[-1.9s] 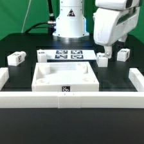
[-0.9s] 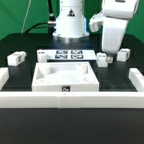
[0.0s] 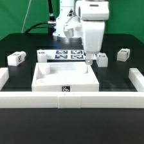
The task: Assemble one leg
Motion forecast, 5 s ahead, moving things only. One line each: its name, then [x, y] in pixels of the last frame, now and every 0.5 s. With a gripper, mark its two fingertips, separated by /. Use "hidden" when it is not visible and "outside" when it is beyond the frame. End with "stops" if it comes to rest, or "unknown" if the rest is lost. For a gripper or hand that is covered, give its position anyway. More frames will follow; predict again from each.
white square tabletop: [65, 78] [65, 78] [65, 78] [65, 78] [64, 78] [63, 79] [65, 79] [78, 80] [93, 80] [104, 81] [107, 82]
gripper: [92, 63]/[90, 56] [85, 63]/[82, 56] [73, 66]/[72, 59] [70, 73]/[69, 65] [69, 71]/[69, 67] [69, 70]/[69, 69] [70, 70]/[69, 69] [88, 71]/[87, 70] [90, 71]/[90, 70] [105, 72]/[104, 71] [108, 73]/[108, 72]

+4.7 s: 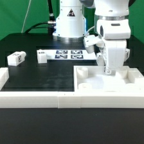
gripper: [108, 73]/[107, 72] [108, 73]/[108, 72] [109, 77]/[106, 68] [109, 77]/[106, 68] [107, 62]/[106, 55] [102, 54]/[106, 48] [96, 53]/[111, 49] [98, 53]/[118, 51] [112, 50]/[132, 51] [112, 50]/[132, 51] [109, 49]/[128, 50]

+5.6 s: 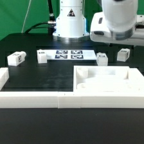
white table leg with tags: [124, 55] [124, 55] [124, 55] [123, 55] [123, 54] [123, 53] [123, 49] [123, 46] [130, 42] [133, 41] [135, 40]
gripper: [112, 46]/[131, 48] [112, 47]/[130, 49] [115, 50]/[134, 52] [116, 52]/[133, 54] [120, 52]/[128, 53] [120, 50]/[128, 51] [121, 44]/[129, 44] [118, 45]/[127, 45] [124, 42]/[133, 41] [131, 40]/[139, 39] [129, 41]/[138, 39]

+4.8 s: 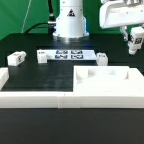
white table leg with tags: [136, 40] [134, 41] [133, 44] [132, 51] [131, 58] [128, 57] [131, 63] [136, 70] [136, 71] [134, 71] [133, 72]
gripper: [130, 40]/[139, 39] [127, 42]/[137, 41] [126, 44]/[136, 44] [121, 51]/[131, 51] [122, 58]/[133, 57] [118, 58]/[128, 57] [126, 64]/[137, 63] [129, 71]/[140, 70] [127, 73]/[137, 72] [125, 73]/[138, 72] [119, 74]/[143, 72]

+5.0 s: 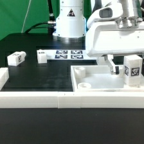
gripper: [119, 74]/[143, 72] [118, 65]/[143, 64] [119, 66]/[143, 63] [118, 70]/[143, 66] [121, 69]/[139, 66] [125, 69]/[137, 67] [127, 69]/[140, 69] [128, 68]/[138, 70] [123, 67]/outside [121, 70]/outside [119, 71]/[143, 68]

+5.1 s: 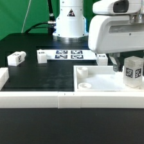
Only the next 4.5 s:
gripper: [120, 71]/[142, 68] [126, 70]/[137, 69] [127, 71]/[141, 71] [129, 70]/[140, 72] [129, 69]/[139, 73] [122, 68]/outside [118, 70]/outside [120, 71]/outside [127, 70]/[139, 69] [127, 70]/[140, 71]

